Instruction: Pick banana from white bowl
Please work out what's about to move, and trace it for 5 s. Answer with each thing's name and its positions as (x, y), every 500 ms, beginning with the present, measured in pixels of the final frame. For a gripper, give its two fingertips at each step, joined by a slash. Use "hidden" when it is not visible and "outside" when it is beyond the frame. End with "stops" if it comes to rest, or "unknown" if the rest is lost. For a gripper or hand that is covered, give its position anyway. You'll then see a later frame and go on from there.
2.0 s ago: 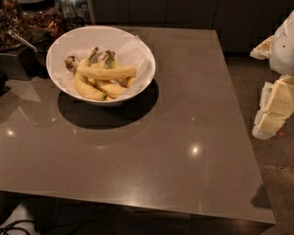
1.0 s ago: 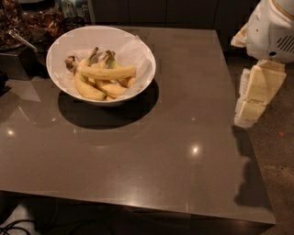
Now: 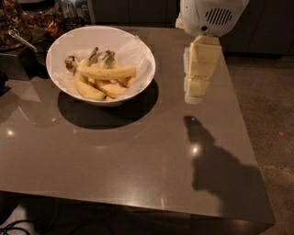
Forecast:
robot gripper: (193, 101)/(177, 27) (167, 90)/(152, 18) (138, 78)/(124, 12) (120, 74)/(109, 16) (107, 72)/(99, 22) (107, 77)/(101, 32) (111, 81)/(106, 44) (112, 84)/(108, 51) (114, 86)/(111, 57) (114, 84)/(112, 63) (116, 82)/(115, 68)

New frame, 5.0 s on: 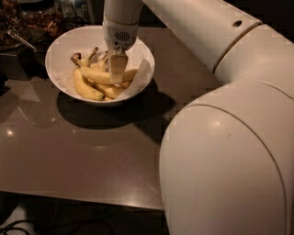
robot gripper: (116, 82)/(115, 68) (116, 82)/(115, 68) (116, 82)/(114, 68) (116, 85)/(114, 64) (117, 91)/(113, 53) (117, 92)/(113, 52) (118, 92)/(113, 51) (117, 93)/(114, 52) (118, 93)/(114, 53) (117, 91)/(114, 51) (116, 88)/(114, 49)

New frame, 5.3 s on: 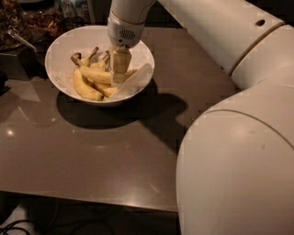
yellow banana: (104, 75) (104, 75) (104, 75) (104, 75) (104, 75) (104, 75) (104, 73) (104, 66) (106, 61) (110, 59) (114, 64)
robot gripper: (116, 85)/(114, 48) (114, 83)/(112, 48) (112, 81)/(110, 52) (113, 86)/(110, 59) (113, 87)/(111, 64) (114, 87)/(112, 68) (112, 84)/(111, 66) (110, 77)/(110, 60) (110, 73)/(110, 55) (113, 71)/(114, 53) (118, 79)/(119, 59)

